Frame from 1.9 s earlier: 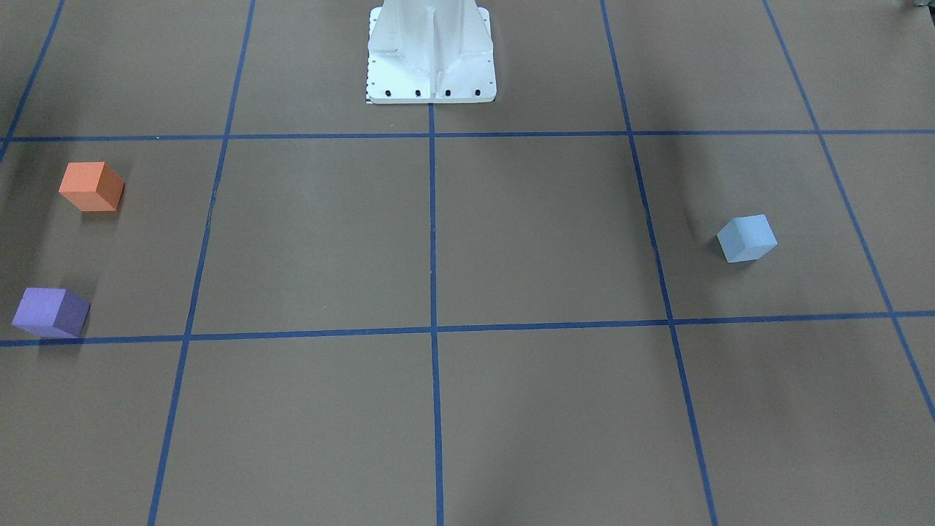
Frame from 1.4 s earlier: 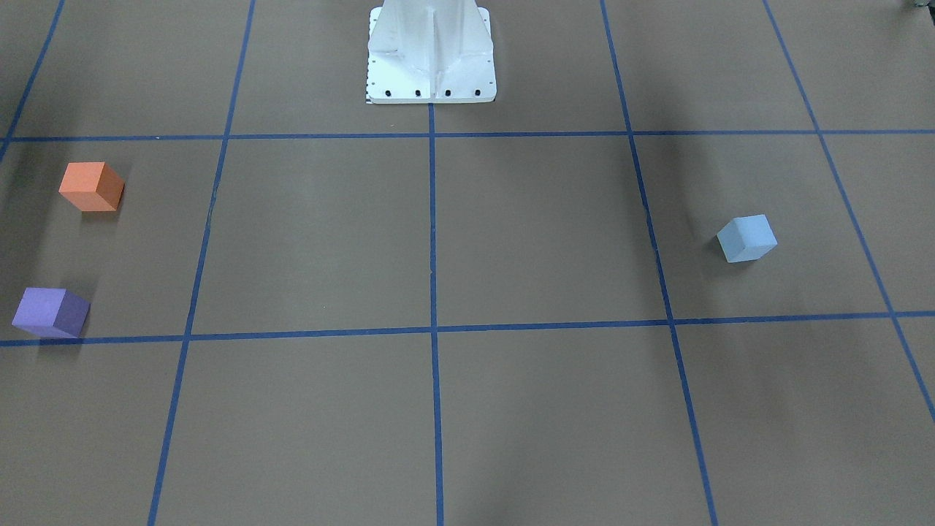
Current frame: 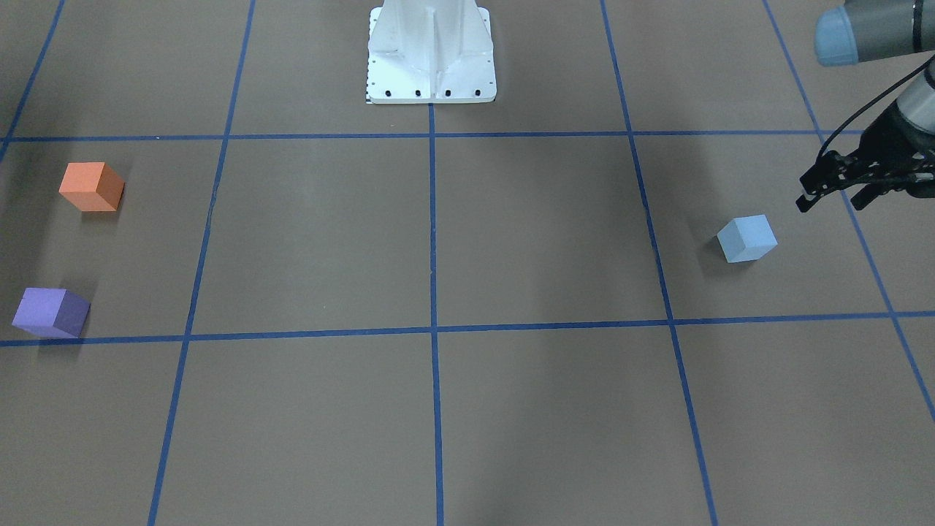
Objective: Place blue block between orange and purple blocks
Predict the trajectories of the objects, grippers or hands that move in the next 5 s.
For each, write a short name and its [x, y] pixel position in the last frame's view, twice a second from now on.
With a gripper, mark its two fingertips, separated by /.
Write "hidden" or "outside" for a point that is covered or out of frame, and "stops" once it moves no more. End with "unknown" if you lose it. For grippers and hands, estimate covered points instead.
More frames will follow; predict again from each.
light blue block: [747, 238] [747, 238] [747, 238] [726, 236] [654, 228] [582, 219] [516, 219] [465, 239] [434, 251] stops
robot's left gripper: [849, 208]/[797, 209] [788, 225]/[740, 231] [779, 233]/[732, 240] [763, 241]/[730, 245] [738, 223]/[712, 225] [657, 212]/[628, 215] [511, 217]/[479, 221] [455, 248]/[425, 251] [446, 249]/[417, 251] [449, 241]/[397, 242] [508, 239]/[452, 242]
robot's right gripper: outside outside outside outside outside outside outside outside outside outside [219, 214]/[147, 218]

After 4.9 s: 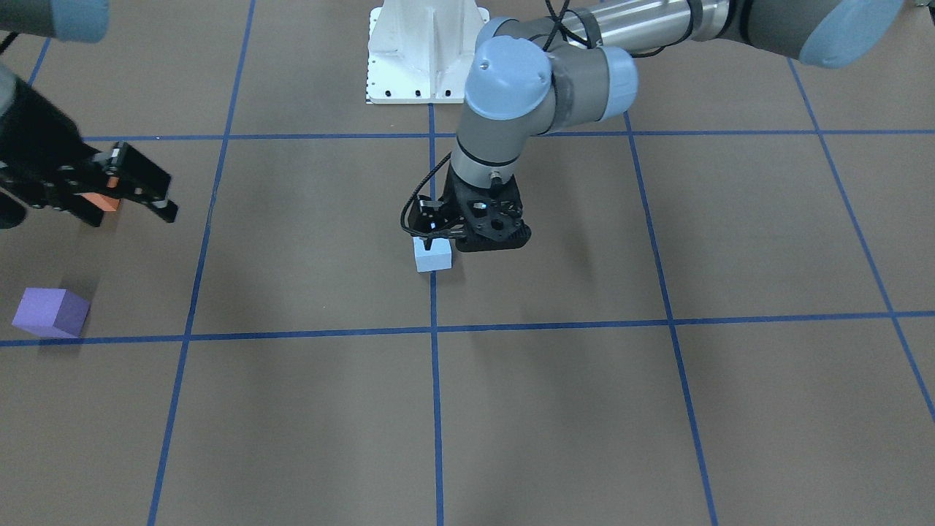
light blue block: [432, 248] [432, 248] [432, 248] [432, 248] [432, 248] [382, 249] [326, 250] [271, 251] [164, 252] [53, 253] [40, 249]
robot's left gripper: [483, 240]/[428, 243] [635, 236]/[580, 236] [732, 243]/[675, 243] [753, 244]/[697, 245] [761, 244]/[704, 246] [830, 246]/[769, 242] outside/[899, 223] outside outside outside outside
robot's right gripper: [165, 219]/[94, 223] [368, 200]/[301, 202] [445, 226]/[388, 228] [458, 245]/[405, 247] [463, 254]/[414, 257] [458, 252]/[426, 255] [401, 251]/[365, 253] [225, 263]/[185, 265] [63, 262]/[21, 263] [30, 262]/outside [54, 259]/[17, 257]

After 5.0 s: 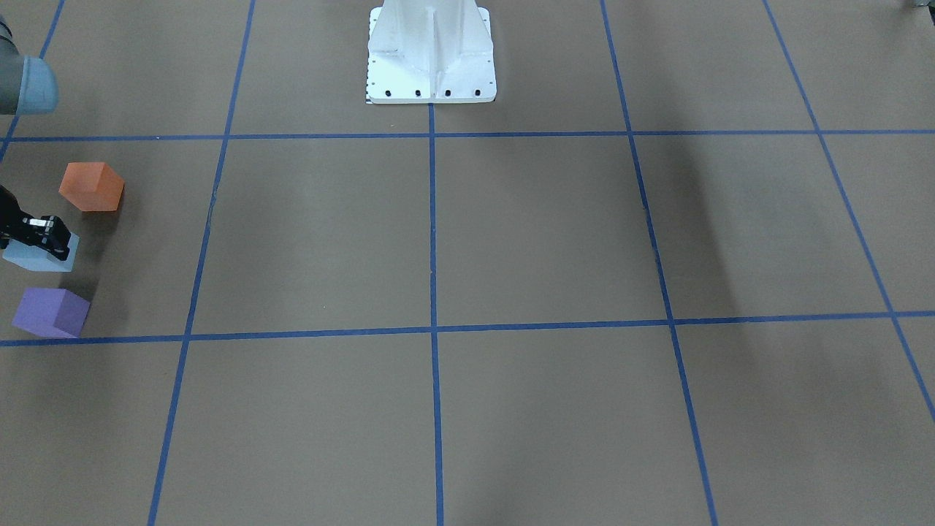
light blue block: [41, 248] [66, 247] [74, 246] stops
robot's right gripper: [57, 258]/[20, 257] [83, 256]/[47, 256] [91, 256]/[55, 256] [94, 258]/[50, 257] [101, 254]/[42, 254] [25, 236]/outside outside outside outside outside outside

